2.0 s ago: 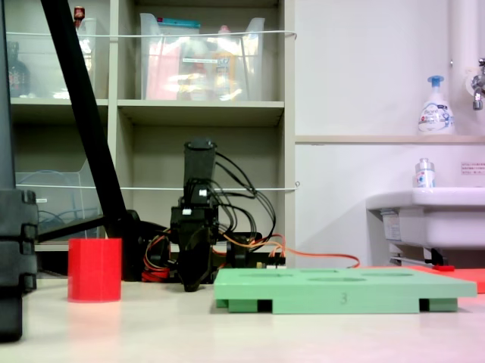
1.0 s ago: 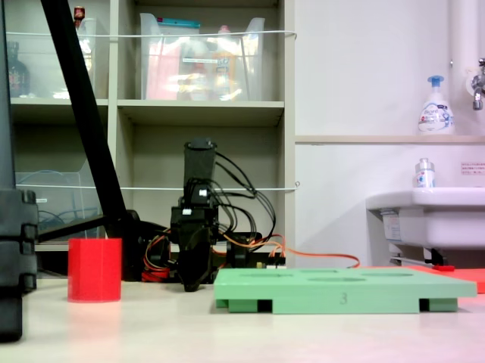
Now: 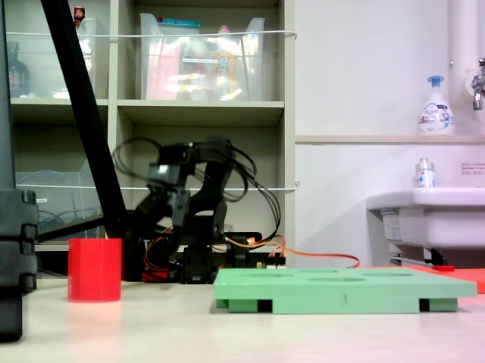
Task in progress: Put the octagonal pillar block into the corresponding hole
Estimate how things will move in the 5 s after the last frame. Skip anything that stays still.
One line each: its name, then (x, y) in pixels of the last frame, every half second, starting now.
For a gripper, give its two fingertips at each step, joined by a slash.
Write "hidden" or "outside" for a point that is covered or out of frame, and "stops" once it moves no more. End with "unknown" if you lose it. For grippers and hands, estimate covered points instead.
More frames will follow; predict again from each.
red octagonal pillar block: (95, 270) (95, 270) (96, 270) (99, 270) (101, 270) (101, 270) (101, 270) (101, 270) (105, 260) (129, 228) (196, 228)
black robot gripper: (123, 233)/(164, 256) (83, 201)/(140, 224) (58, 202)/(123, 227) (55, 205)/(124, 230) (64, 209)/(130, 232) (69, 223)/(131, 244) (71, 238)/(132, 255) (73, 250)/(132, 263) (80, 240)/(137, 253) (110, 207)/(165, 220) (173, 211)/(231, 217)

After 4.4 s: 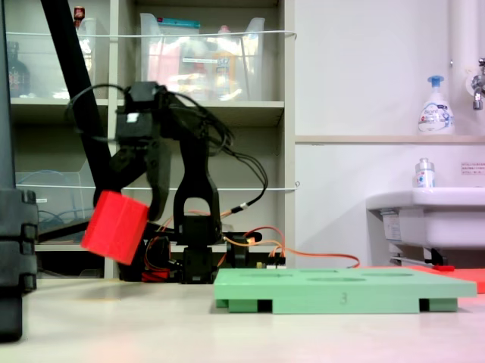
red octagonal pillar block: (115, 228) (182, 228) (249, 229) (296, 235) (310, 246) (319, 245) (328, 245) (333, 239) (330, 226) (332, 239) (334, 251)
black robot gripper: (97, 206)/(152, 220) (160, 210)/(218, 218) (224, 215)/(283, 215) (267, 222)/(329, 218) (279, 230)/(342, 224) (286, 230)/(350, 222) (294, 230)/(358, 220) (297, 224)/(362, 213) (295, 209)/(361, 200) (297, 220)/(363, 214) (292, 224)/(362, 223)

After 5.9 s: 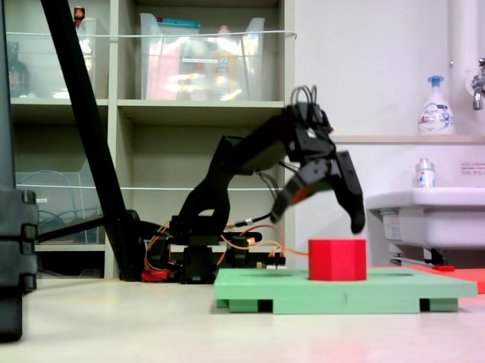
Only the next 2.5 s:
black robot gripper: (274, 221)/(356, 232) (231, 95)/(254, 98) (190, 169)/(197, 169) (185, 242)/(191, 242) (187, 290)/(192, 290) (187, 290)/(192, 290)

